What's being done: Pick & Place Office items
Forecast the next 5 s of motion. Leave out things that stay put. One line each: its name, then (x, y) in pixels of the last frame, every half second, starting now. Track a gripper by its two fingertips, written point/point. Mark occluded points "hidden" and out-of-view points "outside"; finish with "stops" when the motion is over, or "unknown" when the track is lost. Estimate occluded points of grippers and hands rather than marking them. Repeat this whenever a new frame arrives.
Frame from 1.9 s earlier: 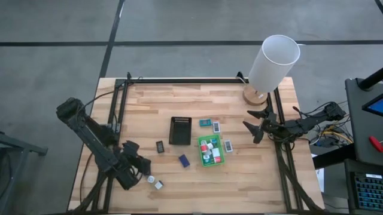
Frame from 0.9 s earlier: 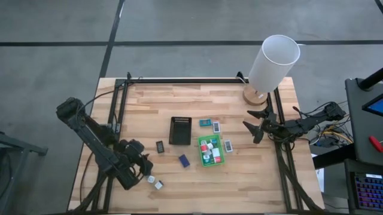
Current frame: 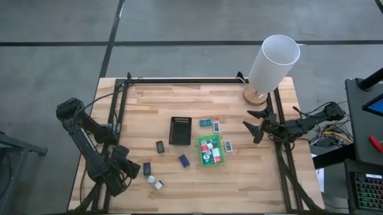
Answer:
purple and white stamp: hidden hidden hidden hidden hidden (142, 156) (159, 152) (163, 153) stops
robot's left gripper: (125, 159)/(131, 162) (124, 166)/(130, 169) (119, 162)/(125, 165) (121, 161)/(127, 164) (127, 158)/(132, 162) (139, 154)/(143, 158) (156, 152)/(160, 157) (161, 157)/(163, 163) (163, 146)/(164, 152) (163, 150)/(162, 157) (164, 151)/(163, 158)

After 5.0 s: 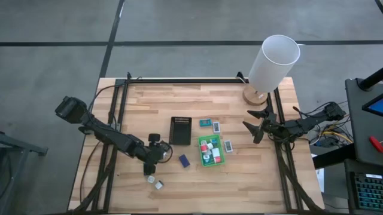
purple and white stamp: (163, 153) hidden hidden hidden hidden (186, 148) (196, 148) (205, 148) (208, 147) (212, 148) (215, 151)
robot's left gripper: (164, 151)/(163, 158) (162, 155)/(160, 162) (162, 155)/(161, 160) (163, 156)/(162, 161) (169, 157)/(169, 162) (181, 149)/(181, 155) (195, 145)/(194, 151) (208, 145)/(207, 151) (210, 144)/(209, 150) (210, 142)/(210, 151) (201, 142)/(200, 151)

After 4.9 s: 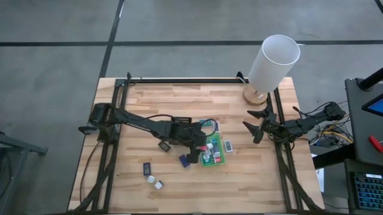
robot's left gripper: (206, 142)/(205, 151) (184, 149)/(183, 158) (163, 153)/(165, 162) (152, 165)/(152, 174) (150, 173)/(148, 183) (152, 176)/(149, 185) (151, 175)/(147, 184) (153, 172)/(150, 181) (153, 173)/(150, 182) stops

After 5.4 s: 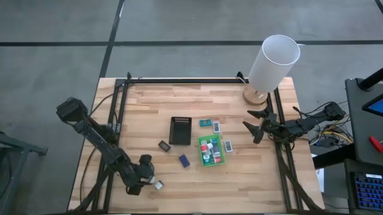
white cube stamp: (151, 179) (151, 180) (152, 180) (155, 176) (162, 170) (172, 159) (182, 147) hidden hidden hidden hidden
robot's left gripper: (154, 176)/(151, 185) (154, 177)/(152, 184) (154, 178)/(153, 184) (156, 176)/(154, 182) (164, 169)/(162, 175) (175, 156)/(174, 163) (185, 145)/(183, 151) (199, 136)/(198, 142) (205, 138)/(203, 144) stops

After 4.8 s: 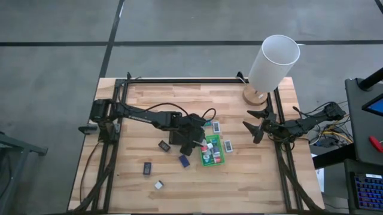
robot's left gripper: (206, 139)/(203, 146) (205, 139)/(203, 145) (206, 140)/(203, 146) (206, 137)/(202, 146) (199, 130)/(196, 140) (178, 127)/(179, 137) (166, 137)/(169, 146) (156, 153)/(161, 161) (154, 175)/(158, 184) (156, 180)/(160, 189) (157, 177)/(162, 186)

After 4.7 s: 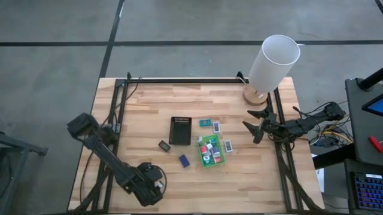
white stamp with dark base: (159, 185) hidden hidden hidden hidden hidden hidden hidden (204, 145) (209, 148) (210, 150)
robot's left gripper: (156, 179)/(161, 188) (158, 176)/(162, 185) (157, 177)/(161, 184) (158, 178)/(161, 183) (160, 177)/(163, 182) (167, 169)/(170, 174) (182, 154)/(184, 160) (198, 141)/(200, 147) (209, 140)/(210, 147) (214, 143)/(214, 150) (214, 143)/(215, 152)

